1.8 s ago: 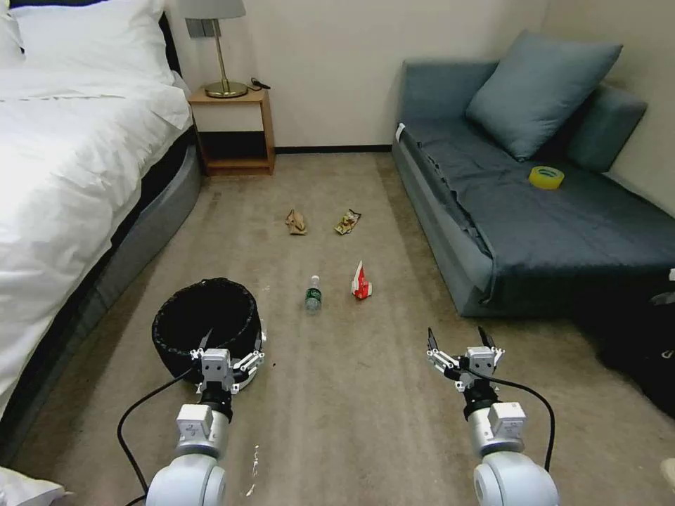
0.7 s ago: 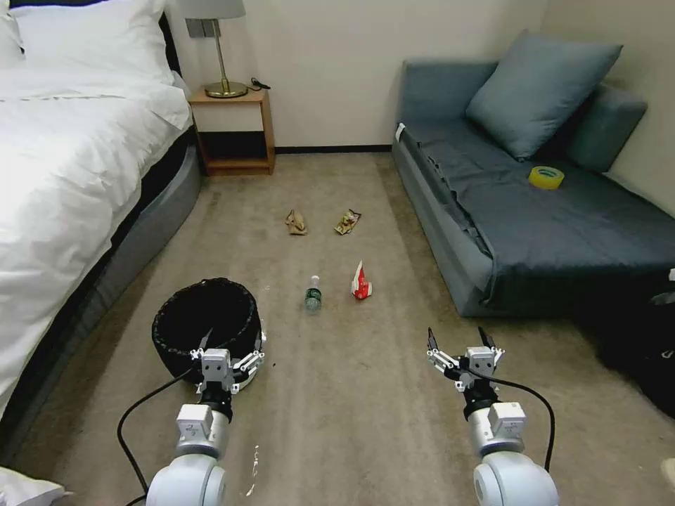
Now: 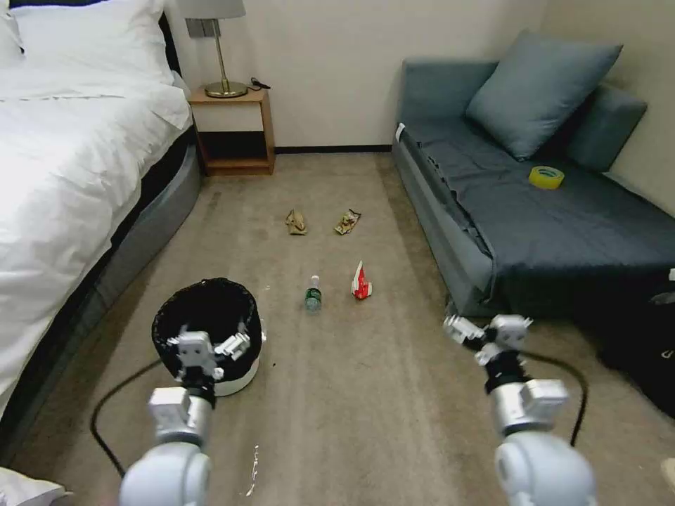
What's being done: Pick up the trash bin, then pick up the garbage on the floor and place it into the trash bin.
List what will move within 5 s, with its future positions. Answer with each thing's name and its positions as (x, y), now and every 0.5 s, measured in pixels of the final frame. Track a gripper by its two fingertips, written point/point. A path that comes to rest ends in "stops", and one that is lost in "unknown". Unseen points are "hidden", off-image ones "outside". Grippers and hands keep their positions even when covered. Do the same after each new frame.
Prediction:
white trash bin with black liner: (208, 336) (208, 336) (208, 336) (208, 336) (208, 336) (208, 336) (208, 336) (201, 329) (186, 317) (176, 314) (176, 317)
red and white wrapper: (361, 282) (361, 282) (361, 282) (361, 282) (361, 282) (361, 282) (361, 282) (361, 282) (361, 282) (361, 289) (362, 303)
plastic bottle with green label: (313, 295) (313, 295) (313, 295) (313, 295) (313, 295) (313, 295) (313, 295) (313, 295) (313, 295) (313, 302) (311, 317)
robot's left gripper: (191, 321)/(242, 318) (139, 315)/(195, 306) (120, 333)/(167, 313) (122, 327)/(165, 306) (130, 337)/(168, 316) (150, 336)/(184, 317) (156, 338)/(172, 329) (167, 332)/(169, 331) (133, 311)/(134, 310) (120, 316)/(122, 315) (123, 319)/(124, 319)
robot's right gripper: (505, 296)/(451, 296) (531, 268)/(472, 265) (526, 269)/(468, 267) (529, 271)/(471, 268) (528, 269)/(470, 266) (532, 269)/(473, 265) (530, 270)/(471, 266) (535, 268)/(476, 263) (542, 258)/(484, 252) (530, 256)/(472, 254) (527, 255)/(470, 254)

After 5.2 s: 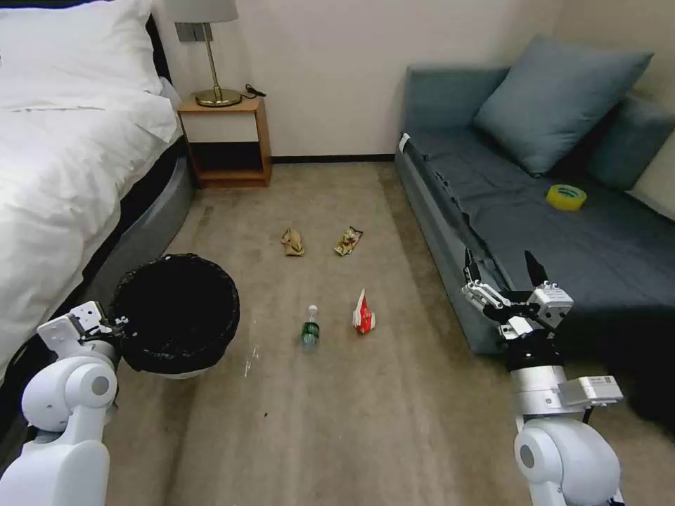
white trash bin with black liner: (175, 315) (172, 315) (174, 313) (183, 306) (182, 311) (182, 313) (181, 312) (180, 311) (182, 315) (191, 318) (194, 324)
red and white wrapper: (363, 314) (366, 348) (368, 377) (368, 377) hidden (368, 377) (365, 376) (363, 374) (339, 305) (212, 288) (197, 311)
plastic bottle with green label: (310, 330) (307, 367) (305, 398) stops
yellow snack wrapper: (348, 241) (349, 261) (349, 276) stops
robot's left gripper: (121, 319)/(123, 319) (118, 319)/(120, 318) (121, 317)/(122, 316) (131, 307)/(133, 306) (132, 316)/(134, 316) (128, 318)/(130, 317) (126, 316)/(127, 315) (128, 316)/(129, 315) (131, 320)/(132, 320) (140, 324)/(141, 324) (144, 330)/(145, 329)
robot's right gripper: (526, 256)/(469, 255) (517, 259)/(461, 259) (493, 263)/(439, 266) (398, 338)/(357, 334) (376, 366)/(340, 372) (380, 369)/(346, 377) (377, 372)/(359, 377) (368, 376)/(368, 376) (344, 303)/(344, 303) (229, 288)/(228, 288) (212, 313)/(209, 314)

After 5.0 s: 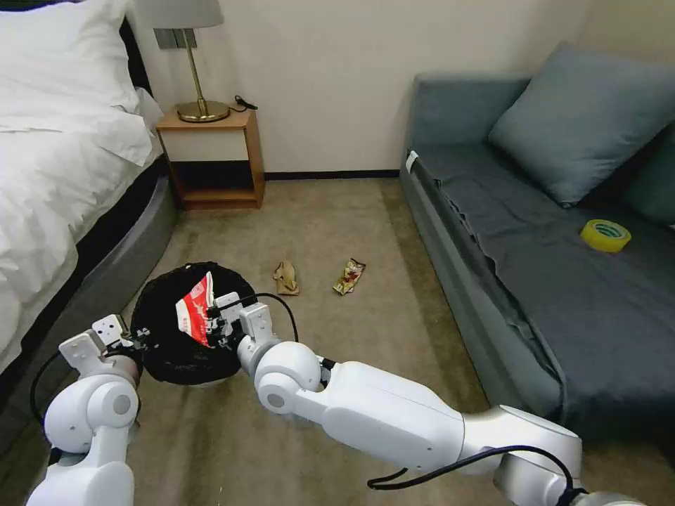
white trash bin with black liner: (194, 324) (188, 323) (182, 323) (176, 324) (170, 327) (163, 329) (163, 335) (160, 342) (157, 346) stops
red and white wrapper: (197, 311) (196, 327) (195, 343) (193, 354) (189, 357) (184, 359) (185, 366) (181, 373) (178, 378) stops
plastic bottle with green label: (305, 398) (305, 398) (305, 398) (304, 405) (303, 421) (303, 434) (303, 434) (303, 434) (303, 434) (303, 433) (307, 428)
yellow snack wrapper: (349, 276) (349, 276) (349, 276) (349, 279) (349, 288) (349, 294) stops
robot's left gripper: (144, 330)/(145, 329) (146, 328)/(147, 328) (133, 329)/(134, 329) (121, 330)/(122, 329) (113, 334)/(114, 333) (107, 339)/(109, 338) (107, 345)/(109, 344) (103, 352)/(105, 352) (98, 357)/(100, 357) stops
robot's right gripper: (212, 313)/(209, 314) (221, 301)/(193, 312) (407, 199)/(358, 212) (471, 265)/(412, 271) (454, 276)/(398, 284) (432, 282)/(380, 294) (369, 304)/(329, 314) (326, 372)/(291, 391) (317, 399)/(285, 424) (322, 408)/(293, 434) (319, 411)/(296, 434)

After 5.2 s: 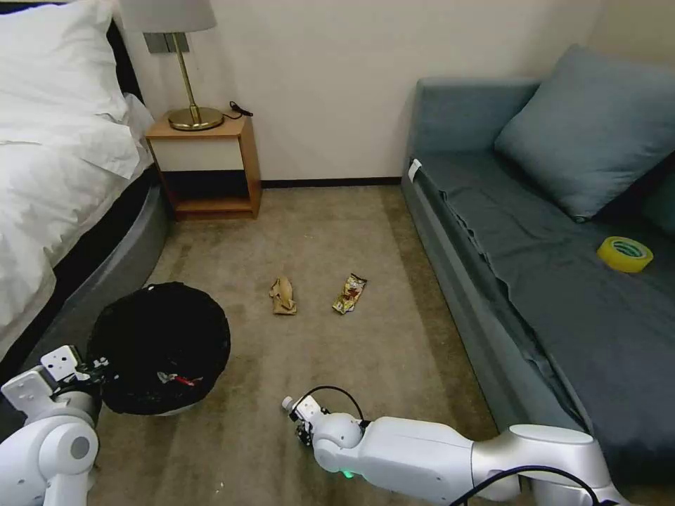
white trash bin with black liner: (159, 348) (161, 349) (165, 350) (171, 350) (177, 350) (177, 349) (175, 350) (171, 351) (164, 350) stops
plastic bottle with green label: (309, 426) (323, 382) (292, 360) (233, 351) (173, 342) hidden (200, 363) (197, 364) (192, 364) stops
yellow snack wrapper: (349, 294) (349, 294) (349, 294) (349, 294) (349, 294) (349, 294) (349, 294) (349, 294) (349, 294) (350, 307) (351, 328)
robot's left gripper: (101, 358)/(103, 358) (101, 359)/(102, 359) (110, 362)/(112, 361) (116, 359)/(118, 359) (122, 359)/(123, 358) (122, 359)/(123, 358) (118, 359)/(119, 358) (113, 360)/(114, 360) (107, 360)/(108, 359) stops
robot's right gripper: (317, 413)/(301, 430) (310, 399)/(304, 404) (302, 291)/(294, 295) (180, 324)/(170, 330) (172, 336)/(148, 352) (199, 310)/(150, 340) (307, 190)/(257, 217) (460, 235)/(401, 246) (472, 283)/(412, 286) (462, 284)/(404, 288) (453, 282)/(397, 287)

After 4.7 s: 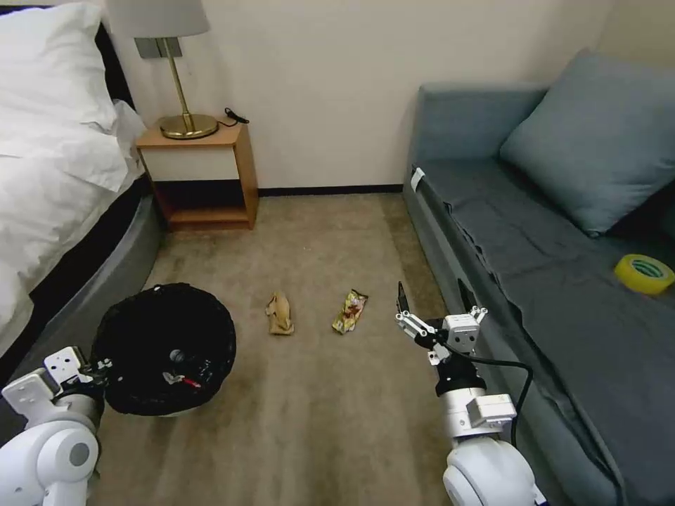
yellow snack wrapper: (350, 312) (352, 339) (354, 366) (355, 386) (355, 393) (355, 394) (355, 394) (355, 394) (356, 394) (359, 393) (361, 391)
robot's right gripper: (460, 283)/(402, 287) (452, 282)/(396, 286) (443, 283)/(388, 289) (435, 282)/(381, 288) (394, 266)/(349, 272) (353, 301)/(315, 307) (368, 350)/(336, 364) (369, 365)/(340, 382) (372, 371)/(344, 388) (375, 375)/(347, 393) (372, 375)/(350, 390)

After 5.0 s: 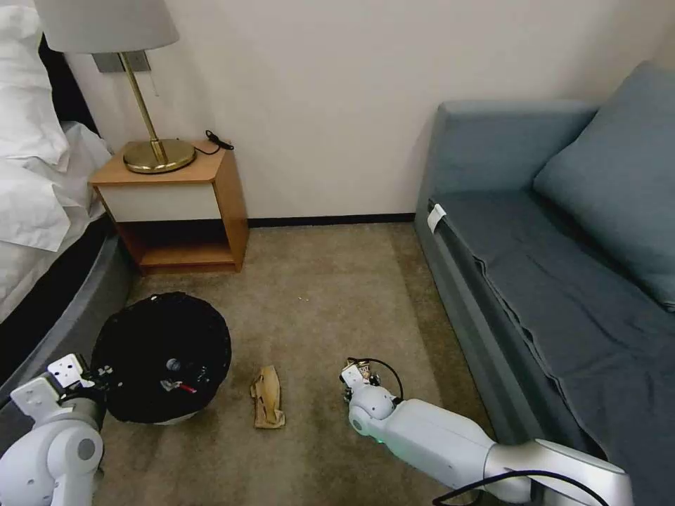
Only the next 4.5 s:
white trash bin with black liner: (161, 358) (163, 356) (167, 358) (171, 359) (174, 361) (179, 361) (179, 361) (162, 356) (157, 357) (158, 360)
red and white wrapper: (179, 387) (181, 385) (184, 386) (187, 388) (190, 389) (195, 388) (195, 388) (181, 385) (176, 386) (177, 389)
plastic bottle with green label: (189, 371) (191, 369) (194, 370) (197, 372) (199, 373) (205, 373) (205, 373) (189, 370) (185, 370) (185, 374)
yellow snack wrapper: (361, 391) (365, 387) (342, 362) (319, 338) (295, 313) (200, 349) (185, 371) (172, 371) (168, 371) (168, 375)
robot's left gripper: (105, 367)/(107, 366) (108, 366)/(109, 365) (109, 366)/(110, 365) (110, 366)/(112, 365) (119, 368)/(121, 367) (126, 368)/(128, 367) (127, 368)/(129, 368) (104, 365)/(106, 364) (100, 366)/(101, 365) (101, 371)/(103, 370)
robot's right gripper: (372, 375)/(350, 390) (365, 379)/(358, 384) (362, 379)/(362, 379) (357, 359)/(357, 359) (300, 309)/(300, 309) (206, 304)/(206, 304) (198, 309)/(195, 310) (284, 298)/(262, 311) (296, 372)/(264, 400) (300, 377)/(273, 404)

